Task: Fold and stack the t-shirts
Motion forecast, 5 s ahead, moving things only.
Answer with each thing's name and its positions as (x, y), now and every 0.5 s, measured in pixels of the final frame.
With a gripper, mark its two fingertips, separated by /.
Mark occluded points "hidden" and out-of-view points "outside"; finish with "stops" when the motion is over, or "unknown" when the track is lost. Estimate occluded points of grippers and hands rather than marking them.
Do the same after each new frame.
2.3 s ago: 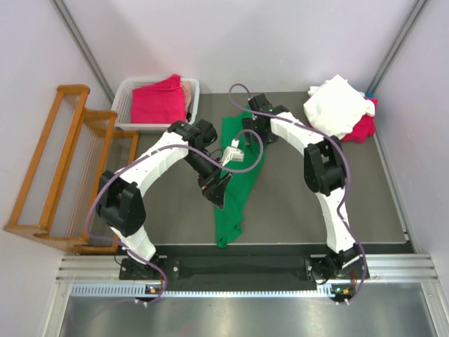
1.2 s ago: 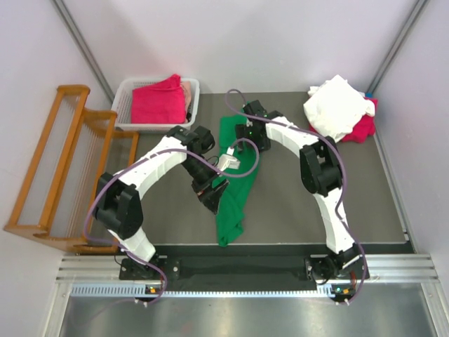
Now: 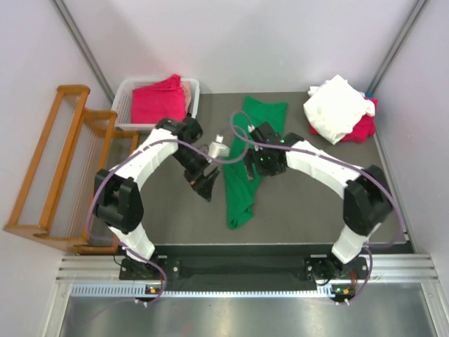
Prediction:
robot's left gripper: (202, 187)/(209, 200) (158, 160)/(170, 165) (162, 170)/(173, 174) (163, 173)/(173, 177) (163, 174)/(174, 178) (163, 174)/(174, 178) (163, 174)/(174, 178) (162, 175)/(173, 179) (162, 175)/(172, 179) (154, 168)/(165, 173) (149, 167)/(160, 171)
robot's right gripper: (250, 179)/(269, 174) (245, 204)/(263, 199) (237, 205)/(251, 200) (238, 201)/(251, 196) (244, 198)/(256, 194) (248, 199)/(252, 198) (235, 200)/(238, 198) (212, 212)/(215, 210) (215, 209)/(220, 206) (219, 209)/(225, 204) (218, 213)/(225, 209)

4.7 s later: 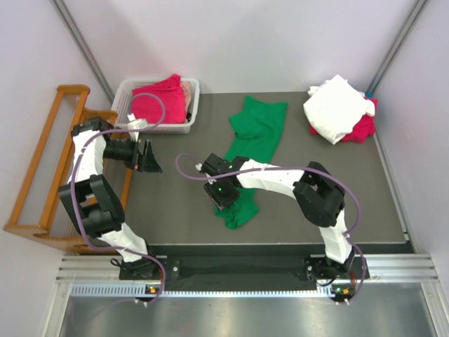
robot's left gripper: (151, 167)/(162, 172) (149, 167)/(160, 171) (149, 167)/(161, 171) (141, 164)/(154, 165) (138, 163)/(151, 163) (138, 164)/(151, 164) stops
robot's right gripper: (220, 211)/(226, 207) (217, 213)/(223, 209) (204, 214)/(210, 210) (189, 212)/(195, 208) (204, 213)/(215, 206) (232, 199)/(243, 195) (246, 211)/(257, 206) (250, 214)/(259, 211) (248, 214)/(254, 212) (242, 205)/(244, 205) (234, 208)/(240, 205)

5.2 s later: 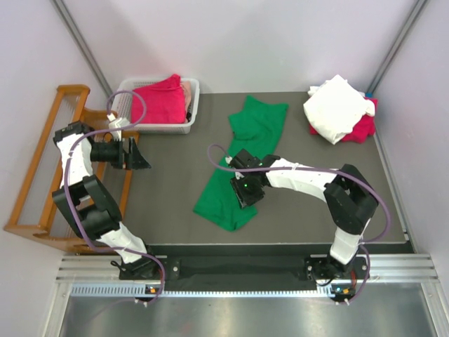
robot's left gripper: (139, 165)/(151, 168) (139, 165)/(151, 168) (140, 165)/(151, 168) (140, 165)/(151, 168) (140, 166)/(151, 169) (140, 168)/(152, 170) (140, 168)/(152, 170) (140, 168)/(152, 171) (141, 168)/(152, 171) (141, 168)/(152, 171) (162, 186)/(172, 189)
robot's right gripper: (241, 208)/(248, 205) (250, 213)/(256, 211) (253, 212)/(258, 210) (252, 211)/(253, 210) (243, 204)/(243, 204) (225, 209)/(225, 209) (216, 209)/(216, 209) (210, 218)/(217, 213) (193, 208)/(199, 203) (222, 218)/(228, 212) (235, 228)/(241, 222)

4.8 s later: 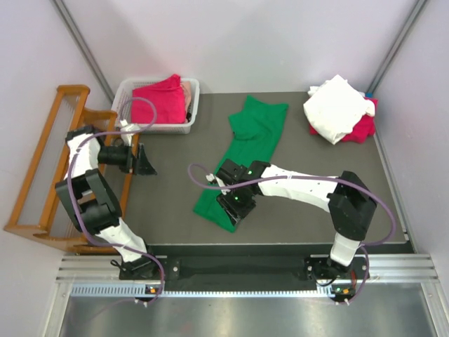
green t-shirt: (243, 164) (243, 164) (243, 164) (243, 164) (243, 164) (243, 164) (243, 164) (243, 164) (247, 173) (250, 181) (251, 175)
robot's left gripper: (148, 172)/(158, 176) (166, 189)/(176, 193) (161, 184)/(171, 187) (161, 184)/(171, 187) (160, 182)/(171, 185) (160, 182)/(170, 185) (158, 181)/(169, 184) (156, 178)/(168, 182) (155, 173)/(166, 178) (154, 170)/(165, 175) (154, 170)/(166, 175)
robot's right gripper: (233, 225)/(240, 219) (233, 228)/(238, 223) (232, 229)/(238, 222) (223, 229)/(231, 218) (226, 234)/(233, 224) (227, 233)/(233, 226) (230, 230)/(233, 226) (232, 227)/(233, 226) (234, 227)/(234, 227) (258, 253)/(258, 253) (242, 224)/(242, 224)

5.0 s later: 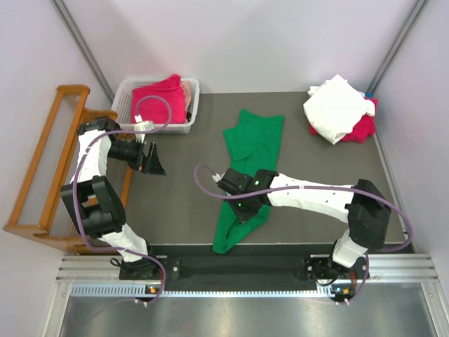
green t-shirt: (250, 176) (252, 171) (252, 166) (252, 162) (253, 160) stops
robot's right gripper: (242, 221)/(242, 221) (251, 206)/(251, 206) (259, 183)/(259, 183) (260, 171)/(260, 171) (268, 168)/(268, 168) (267, 167)/(267, 167) (248, 164)/(248, 164) (270, 173)/(270, 173) (269, 168)/(269, 168) (257, 151)/(257, 151) (268, 158)/(268, 158)

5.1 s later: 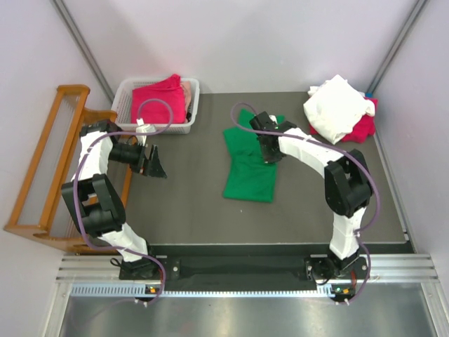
robot's left gripper: (156, 173)/(167, 178) (156, 173)/(167, 178) (171, 182)/(182, 189) (182, 183)/(193, 191) (180, 184)/(191, 192) (179, 184)/(190, 193) (178, 184)/(190, 193) (181, 183)/(192, 192) (185, 182)/(197, 192) stops
robot's right gripper: (273, 161)/(273, 161) (266, 165)/(288, 160) (270, 158)/(291, 155) (259, 175)/(273, 172) (249, 175)/(263, 172) (255, 167)/(268, 165) (256, 155)/(269, 153) (255, 163)/(269, 161) (258, 177)/(271, 175) (260, 182)/(272, 180) (263, 166)/(279, 164)

